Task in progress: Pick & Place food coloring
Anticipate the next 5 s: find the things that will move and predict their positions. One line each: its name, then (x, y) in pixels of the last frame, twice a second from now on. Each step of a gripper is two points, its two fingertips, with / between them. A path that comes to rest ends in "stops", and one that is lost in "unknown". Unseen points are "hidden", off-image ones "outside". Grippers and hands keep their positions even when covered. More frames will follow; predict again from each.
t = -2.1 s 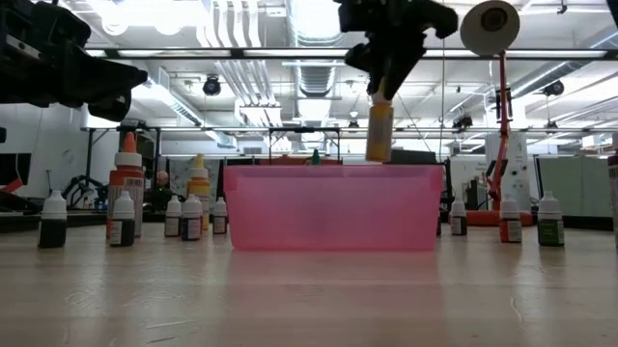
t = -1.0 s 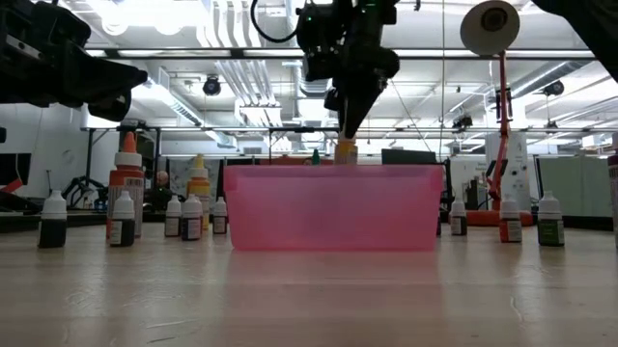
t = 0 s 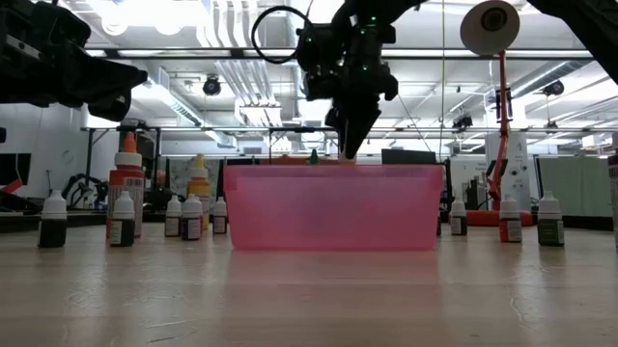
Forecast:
robot's right gripper: (348, 156)/(344, 158) (347, 162)/(344, 164) (346, 170)/(342, 171) (347, 170)/(341, 172) (356, 157)/(348, 162) (373, 107)/(364, 115) (390, 102)/(387, 104) (413, 54)/(413, 54) (507, 62)/(507, 62) (599, 31)/(599, 31) outside

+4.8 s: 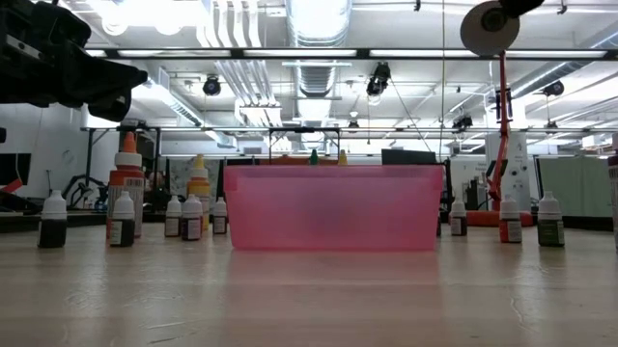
robot's right gripper: outside outside outside outside outside outside outside outside/(601, 71) outside/(594, 96) outside/(599, 125) outside/(606, 143)

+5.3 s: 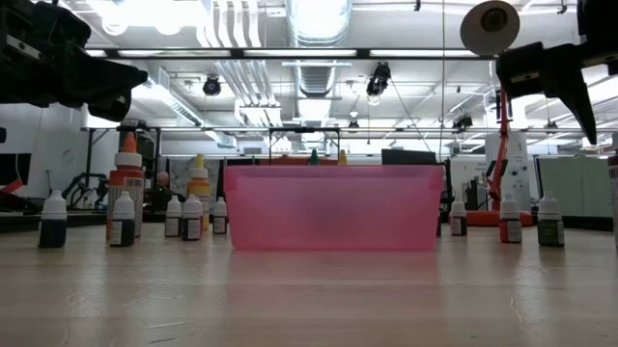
robot's right gripper: outside/(603, 141) outside outside outside outside/(616, 139) outside/(616, 142) outside/(611, 154) outside/(613, 155) outside outside outside

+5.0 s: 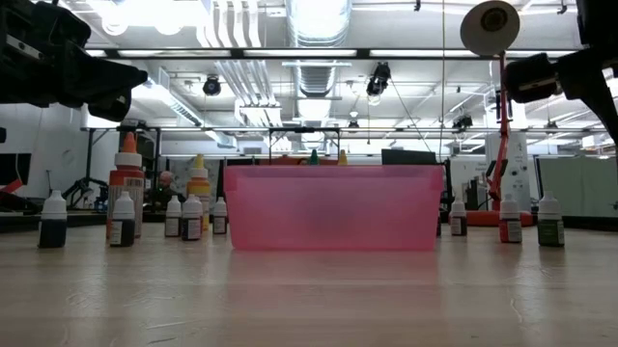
red food coloring bottle: hidden (616, 177) (571, 144) (513, 102) (471, 103) (434, 115) (397, 126) (375, 131) (372, 146) (370, 157) (366, 165)
robot's right gripper: outside outside outside/(583, 110) (537, 70)/(509, 78) (450, 62)/(432, 70) (416, 84)/(404, 90) (405, 102)/(397, 107) (379, 107)/(373, 112) (377, 124)/(372, 128) (373, 134)/(368, 137) (373, 145)/(368, 148)

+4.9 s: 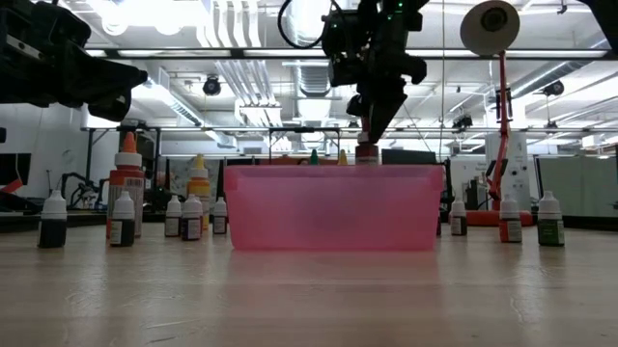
red food coloring bottle: (367, 164) (364, 172) (366, 181) (367, 189) (368, 193) stops
robot's right gripper: (371, 141)/(367, 145) (368, 149)/(364, 152) (373, 162)/(369, 164) (371, 168)/(368, 170) (372, 171)/(368, 173) (375, 168)/(369, 172) (385, 132)/(378, 138) (408, 100)/(397, 109) (446, 112)/(430, 122) (462, 122)/(445, 131) (462, 128)/(446, 137)

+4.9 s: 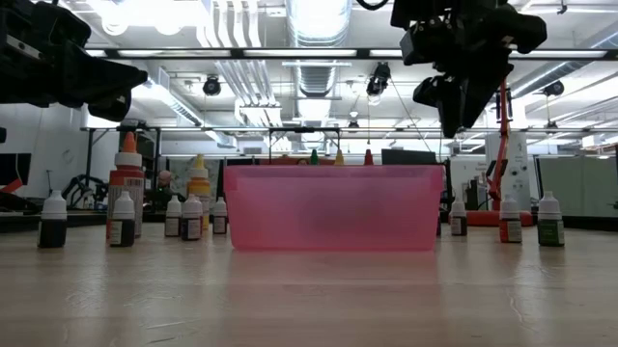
robot's right gripper: (464, 126)/(448, 136) (451, 141)/(436, 149) (432, 159)/(421, 165) (435, 181)/(423, 185) (433, 184)/(422, 188) (433, 195)/(422, 199) (434, 204)/(423, 207) (432, 206)/(423, 209) (431, 209)/(426, 210) (430, 209)/(427, 210) (426, 195)/(423, 196)

